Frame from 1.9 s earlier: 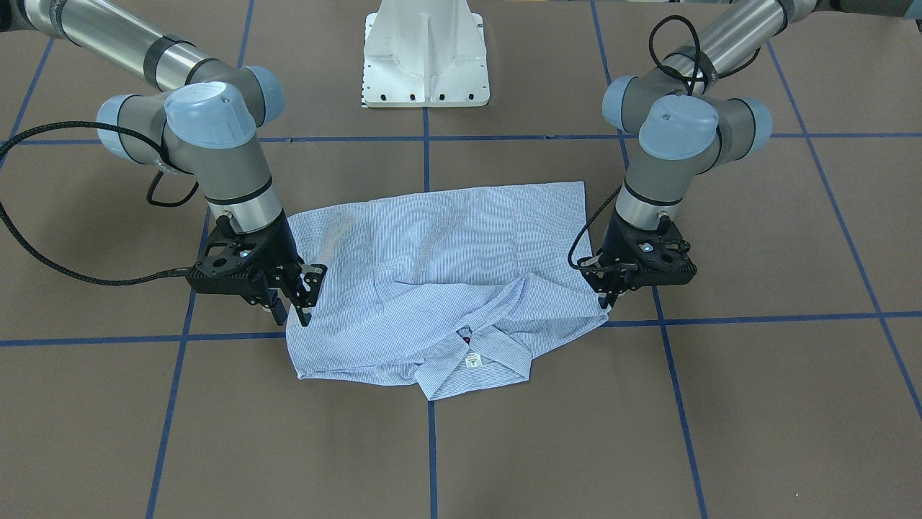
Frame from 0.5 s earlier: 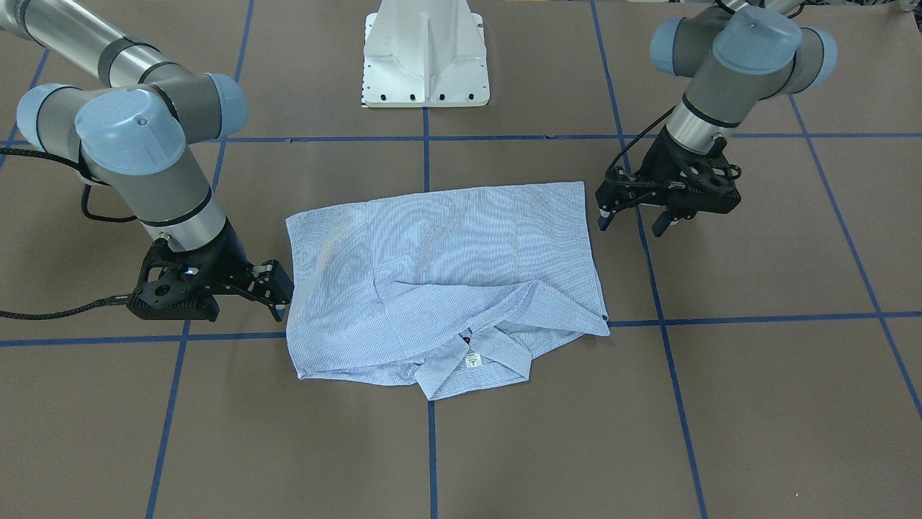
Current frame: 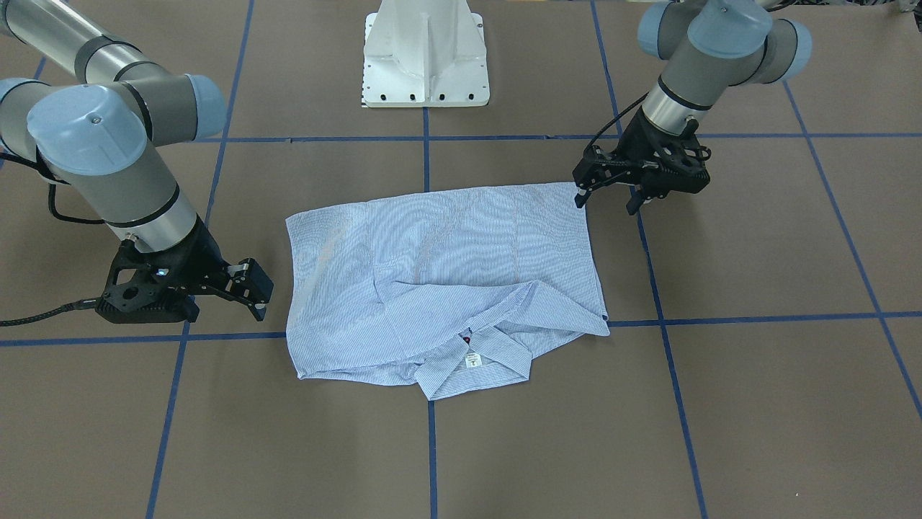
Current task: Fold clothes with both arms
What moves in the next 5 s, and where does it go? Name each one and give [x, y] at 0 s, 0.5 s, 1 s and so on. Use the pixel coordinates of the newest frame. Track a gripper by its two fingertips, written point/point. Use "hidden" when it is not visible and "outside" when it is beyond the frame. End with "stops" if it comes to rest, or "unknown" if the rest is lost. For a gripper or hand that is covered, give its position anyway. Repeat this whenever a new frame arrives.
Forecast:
light blue striped shirt: [445, 284] [445, 284] [445, 284] [445, 284] [445, 284] [445, 284] [445, 284] [445, 284] [456, 287] [468, 291] [480, 295]
robot's left gripper: [627, 212]/[580, 205] [618, 199]/[571, 190] [610, 197]/[564, 186] [621, 187]/[576, 174] [617, 182]/[574, 170] [601, 177]/[559, 167] [588, 185]/[546, 176] [587, 190]/[549, 183] [574, 194]/[553, 190] [570, 193]/[569, 193] [626, 248]/[625, 248]

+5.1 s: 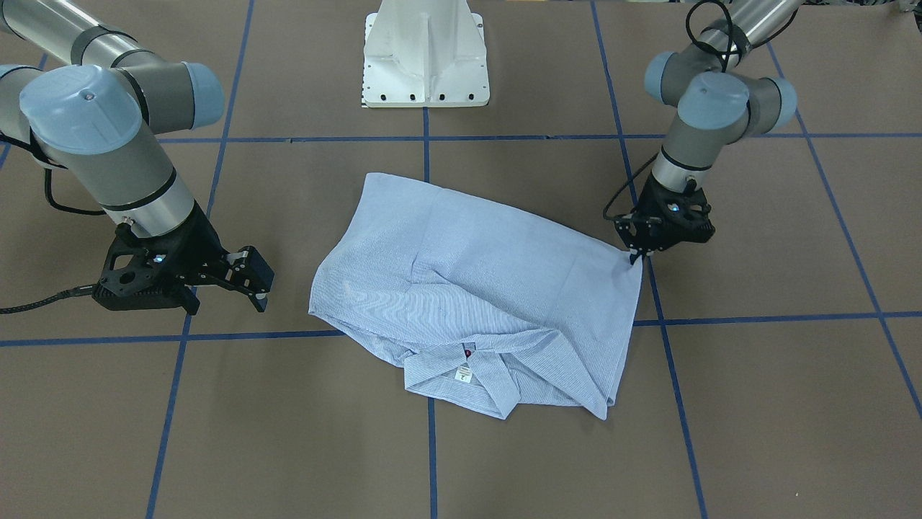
light blue striped shirt: [481, 296] [498, 322] [515, 348] stops
robot's left gripper: [634, 262]/[633, 262] [672, 381]/[671, 381] [663, 431]/[662, 431] [688, 412]/[666, 409] [728, 338]/[669, 324] [747, 291]/[689, 278] [747, 285]/[690, 272] stops
robot's right gripper: [262, 307]/[200, 310] [264, 306]/[202, 309] [265, 305]/[203, 308] [284, 301]/[223, 304] [340, 294]/[282, 294] [395, 294]/[337, 291] [456, 328]/[397, 332] [473, 352]/[420, 372] [472, 351]/[438, 370] [467, 355]/[449, 365] [454, 361]/[454, 361]

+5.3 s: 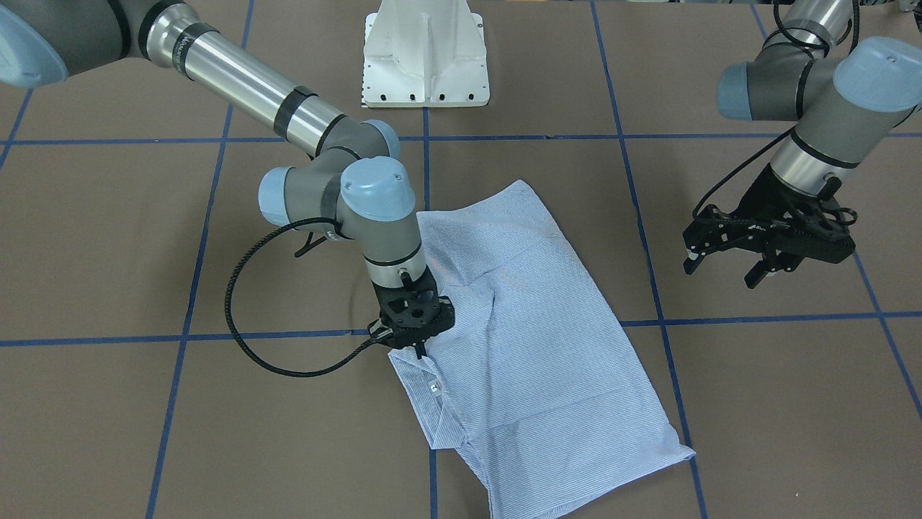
robot's right gripper: [422, 355]/[421, 355] [395, 351]/[384, 355] [406, 287]/[353, 292] [411, 249]/[366, 237] [411, 239]/[377, 226] [409, 241]/[380, 229] [407, 241]/[380, 230] [406, 241]/[382, 232] [410, 243]/[389, 236] [399, 243]/[397, 242] [381, 232]/[380, 232]

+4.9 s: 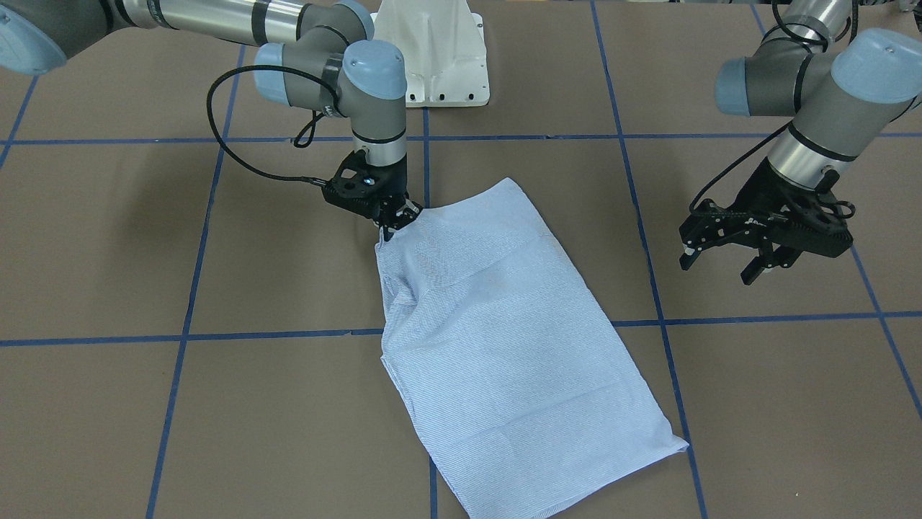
light blue striped shirt: [513, 353] [466, 310] [460, 303] [459, 301] [458, 298] [458, 298] [458, 298] [458, 298] [458, 298] [455, 283] [450, 263]
robot's left gripper: [741, 281]/[684, 267] [734, 276]/[678, 261] [663, 212]/[614, 197] [569, 152]/[530, 150] [537, 150]/[503, 156] [522, 142]/[487, 148] [517, 138]/[482, 143] [513, 135]/[478, 140] [506, 141]/[474, 146] [495, 146]/[475, 149] [481, 139]/[480, 139]
robot's right gripper: [386, 237]/[385, 237] [372, 175]/[371, 174] [378, 156]/[377, 155] [376, 158]/[375, 158] stops

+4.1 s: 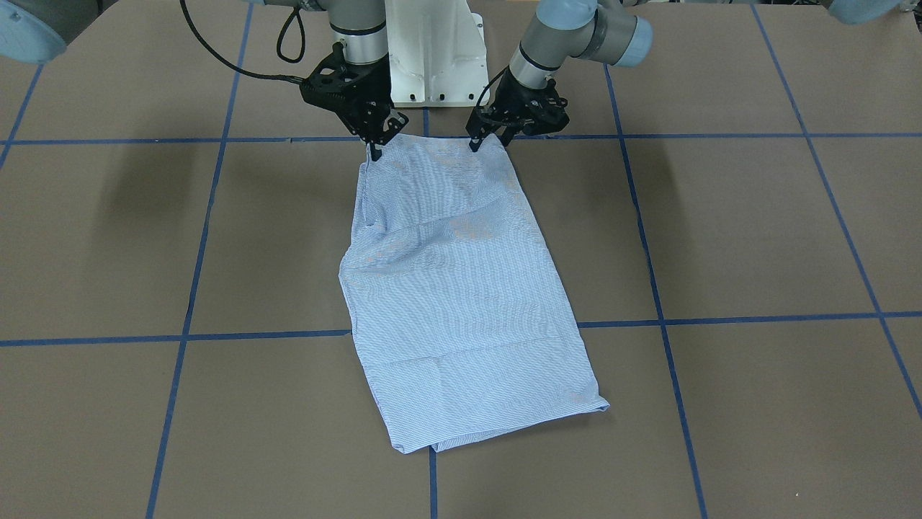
light blue striped shirt: [458, 298] [454, 278] [450, 258] [445, 238] [447, 252] [450, 266] [452, 281] [454, 288] [455, 295] [457, 301] [457, 306]
robot's left gripper: [503, 143]/[473, 148] [488, 147]/[479, 148] [479, 131]/[479, 131] [477, 75]/[476, 75] [495, 96]/[494, 96] [521, 167]/[520, 167] [540, 234]/[539, 234] [554, 310]/[553, 310] [563, 345]/[562, 345] [561, 348]/[557, 349] [589, 343]/[549, 343]
robot's right gripper: [375, 159]/[375, 159] [376, 159]/[375, 159] [371, 159]/[369, 159] [354, 111]/[352, 110] [349, 109]/[348, 109] [369, 172]/[368, 171] [384, 234]/[383, 233] [394, 302]/[393, 302] [398, 330]/[396, 329] [406, 334]/[405, 333] [415, 343]/[383, 336]

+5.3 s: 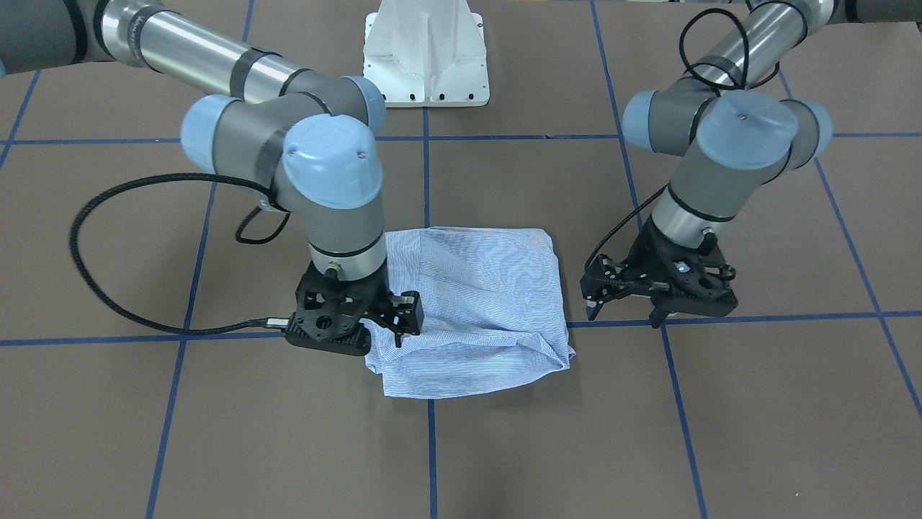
robot's left gripper: [653, 323]/[595, 315] [817, 310]/[745, 291] outside outside outside outside outside outside outside outside outside
robot's right gripper: [394, 342]/[334, 332] [220, 296]/[147, 300] [15, 239]/outside outside outside outside stops

